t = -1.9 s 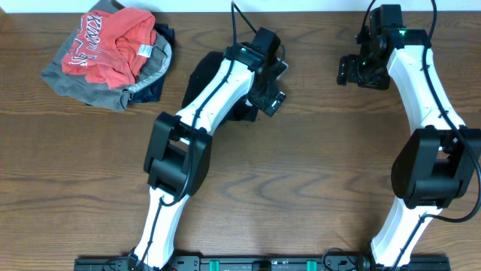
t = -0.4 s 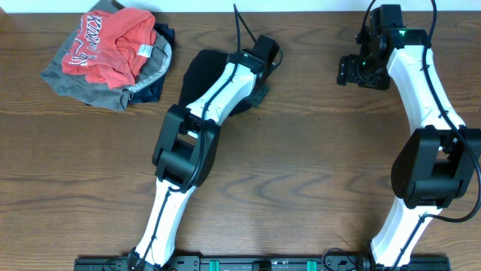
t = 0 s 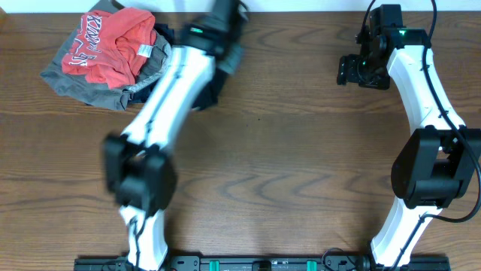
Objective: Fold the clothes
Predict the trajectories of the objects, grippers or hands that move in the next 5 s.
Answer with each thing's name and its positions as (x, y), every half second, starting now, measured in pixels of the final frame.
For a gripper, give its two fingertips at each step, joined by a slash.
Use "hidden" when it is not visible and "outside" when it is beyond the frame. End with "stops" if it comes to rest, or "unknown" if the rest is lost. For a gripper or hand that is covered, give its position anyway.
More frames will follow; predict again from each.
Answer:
black garment: (195, 75) hidden hidden hidden hidden (96, 34) (97, 36) (103, 39) stops
robot's left gripper: (219, 49)/(220, 50) outside outside outside (102, 14)/(103, 16) (104, 25)/(142, 39) outside (75, 28)/(112, 26) (87, 48)/(121, 43) (73, 37)/(111, 30) (38, 7)/outside
robot's right gripper: (339, 80)/(366, 84) (339, 80)/(366, 84) (339, 80)/(366, 84) (338, 78)/(364, 82) (338, 78)/(364, 82) (338, 78)/(364, 82) (336, 75)/(362, 79) (330, 88)/(358, 92) (330, 90)/(357, 93) (327, 86)/(361, 89) (348, 34)/(391, 30)

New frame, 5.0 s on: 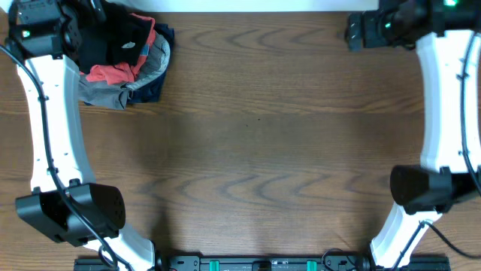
robot's left gripper: (38, 7)/outside (40, 9)/outside (40, 9)/outside (39, 9)/outside (40, 9)/outside (39, 9)/outside (39, 9)/outside (40, 9)/outside (40, 9)/outside (66, 12)/(111, 4) (97, 18)/(143, 12)
robot's right gripper: (348, 34)/(391, 30) (362, 20)/(412, 14) (359, 30)/(409, 23) (365, 27)/(419, 17) (348, 118)/(393, 112) (340, 151)/(380, 145) stops

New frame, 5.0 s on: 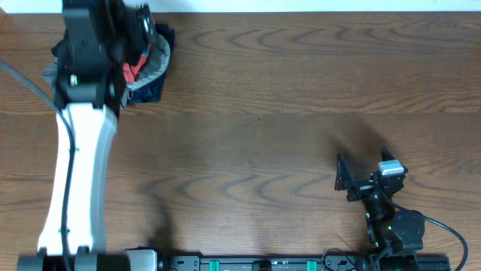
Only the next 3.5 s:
robot's left gripper: (97, 18)/(143, 12) (104, 96)/(147, 88) (99, 141)/(142, 131) (102, 152)/(144, 142) (107, 155)/(147, 145) (114, 158)/(153, 150) stops

